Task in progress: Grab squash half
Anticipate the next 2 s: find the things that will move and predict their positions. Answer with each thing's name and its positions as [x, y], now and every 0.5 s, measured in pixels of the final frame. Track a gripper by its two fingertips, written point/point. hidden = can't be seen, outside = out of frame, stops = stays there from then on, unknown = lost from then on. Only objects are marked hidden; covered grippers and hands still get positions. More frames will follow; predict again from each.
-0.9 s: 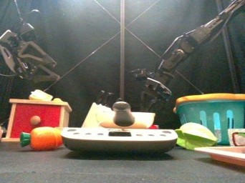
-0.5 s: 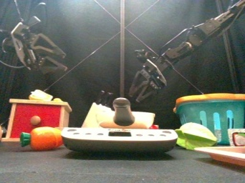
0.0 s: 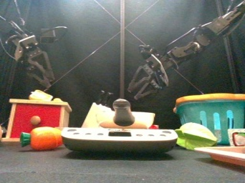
left gripper: [53, 79]/[50, 87] [43, 88]/[43, 91] [40, 95]/[41, 95] [41, 99]/[41, 98] [41, 99]/[41, 97]
right gripper: [129, 91]/[136, 99] [127, 91]/[134, 99] [127, 102]/[134, 109] [126, 104]/[132, 110] [126, 104]/[132, 111]

